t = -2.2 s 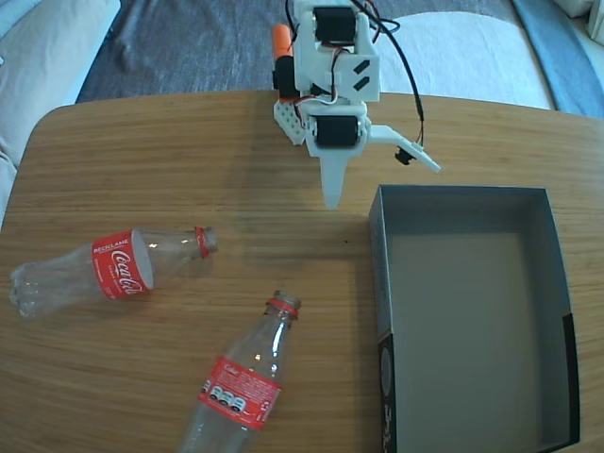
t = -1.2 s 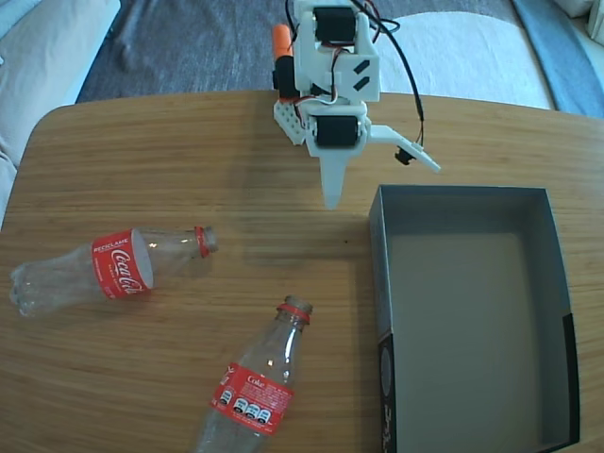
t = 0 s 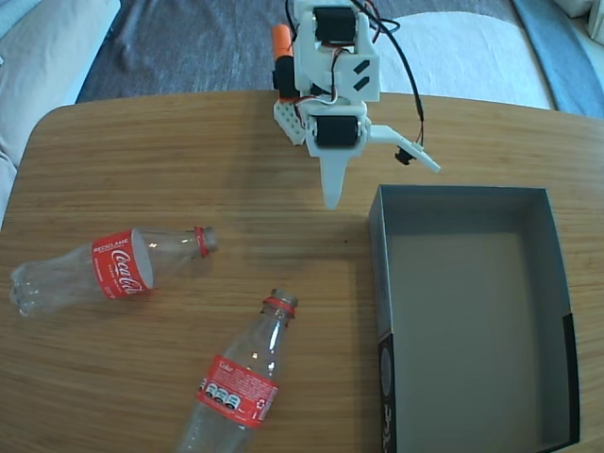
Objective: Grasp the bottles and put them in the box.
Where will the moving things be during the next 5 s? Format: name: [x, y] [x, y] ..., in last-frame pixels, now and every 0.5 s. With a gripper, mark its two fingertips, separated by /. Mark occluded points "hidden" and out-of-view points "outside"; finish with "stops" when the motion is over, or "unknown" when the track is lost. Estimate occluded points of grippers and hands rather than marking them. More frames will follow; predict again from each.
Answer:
clear plastic Coca-Cola bottle: [233, 397] [241, 402] [237, 400] [237, 400] [249, 405] [244, 403] [235, 399] [231, 397] [237, 400] [244, 404] [237, 400]
gripper: [332, 206]/[332, 206] [332, 206]/[332, 206] [332, 206]/[332, 206] [332, 206]/[332, 206] [332, 200]/[332, 200] [337, 203]/[337, 203] [316, 223]/[316, 224] [277, 238]/[308, 290] [247, 255]/[307, 298] [242, 282]/[300, 325] [241, 303]/[301, 341]

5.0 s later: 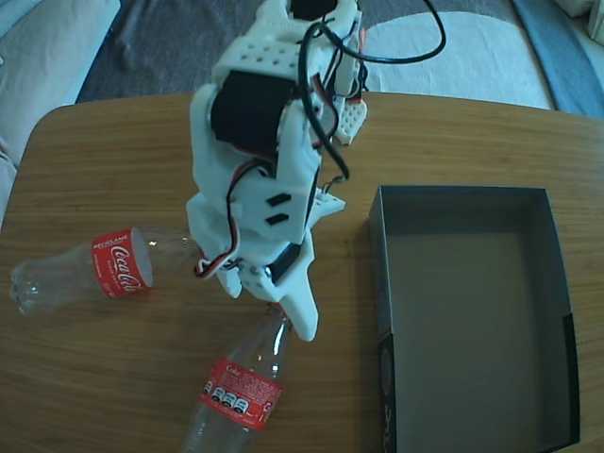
clear plastic Coca-Cola bottle: [237, 400] [240, 401] [242, 402] [237, 400] [237, 400] [242, 402] [241, 402] [237, 400] [231, 400] [222, 401] [212, 404]
gripper: [241, 301]/[301, 340] [242, 309]/[301, 347] [262, 302]/[340, 348] [260, 314]/[337, 361] [247, 304]/[323, 346] [244, 322]/[320, 363] [247, 320]/[321, 360] [258, 324]/[319, 354] [258, 325]/[294, 343] [255, 324]/[274, 334] [250, 323]/[268, 333]

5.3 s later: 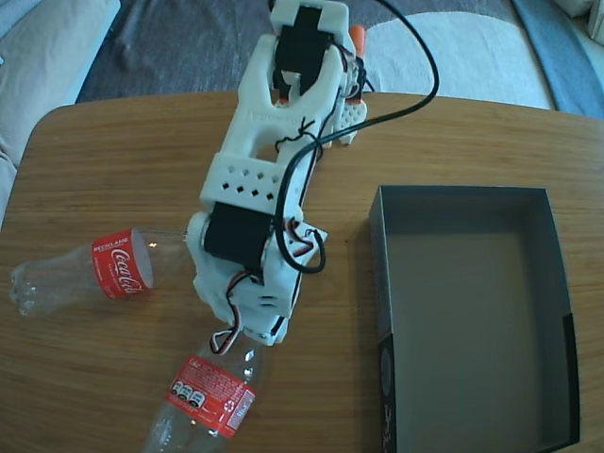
clear plastic Coca-Cola bottle: [206, 406] [280, 404] [354, 401] [417, 384] [467, 346] [479, 333] [480, 331] [474, 333] [467, 337] [461, 338] [458, 336]
gripper: [247, 327]/[266, 337] [250, 315]/[270, 326] [310, 294]/[335, 300] [413, 281]/[438, 280] [437, 235]/[459, 236] [441, 224]/[462, 224] [434, 221]/[454, 221] [438, 225]/[458, 227] [447, 236]/[466, 238] [436, 229]/[454, 231] [435, 231]/[454, 233]

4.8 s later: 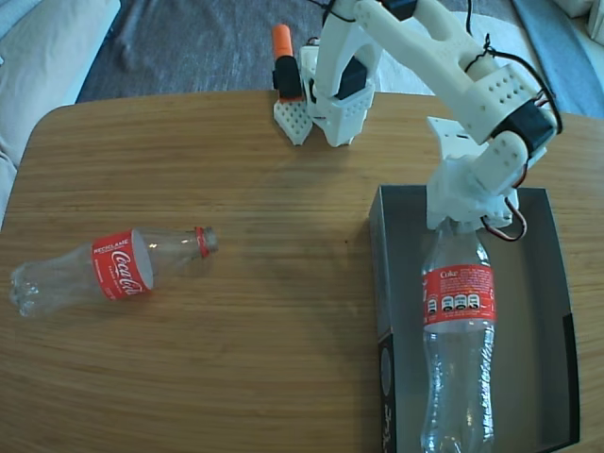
gripper: [434, 229]/[452, 231] [435, 231]/[482, 236] [423, 250]/[477, 261] [371, 260]/[417, 295] [295, 216]/[314, 265] [263, 180]/[278, 227] [234, 187]/[266, 247] [203, 201]/[229, 260] [187, 218]/[211, 277] [194, 222]/[213, 282] [188, 229]/[206, 288]

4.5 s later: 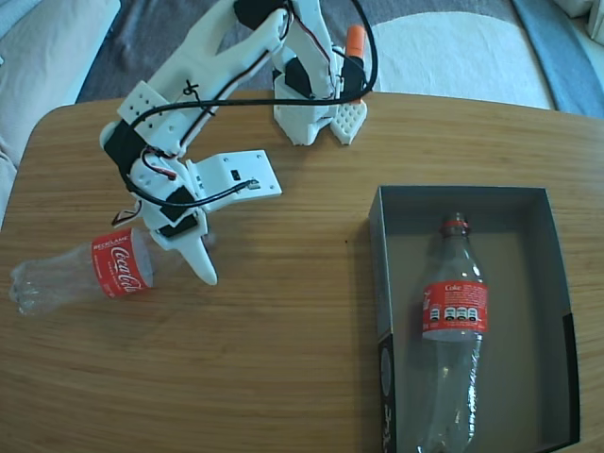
clear plastic Coca-Cola bottle: [109, 268] [109, 268] [106, 268] [103, 269] [104, 279] [121, 321] [278, 355] [469, 344] [527, 325] [537, 330] [541, 334]
gripper: [194, 222]/[214, 282] [187, 229]/[205, 289] [180, 238]/[195, 299] [181, 240]/[189, 272] [185, 242]/[189, 258] [195, 257]/[203, 274] [315, 277]/[338, 288] [476, 229]/[499, 232] [518, 220]/[538, 222] [530, 229]/[548, 229] [513, 234]/[529, 235]

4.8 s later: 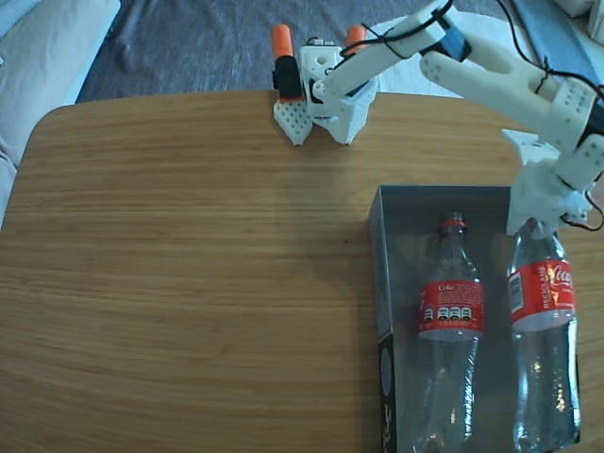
clear plastic Coca-Cola bottle: [544, 333] [536, 335] [529, 337] [522, 338] stops
gripper: [514, 234]/[531, 236] [513, 233]/[529, 235] [511, 238]/[557, 245] [498, 250]/[546, 261] [498, 273]/[551, 290] [453, 305]/[478, 324] [394, 294]/[406, 310] [363, 247]/[366, 255] [352, 209]/[354, 214] [336, 199]/[336, 199] [330, 217]/[330, 218]

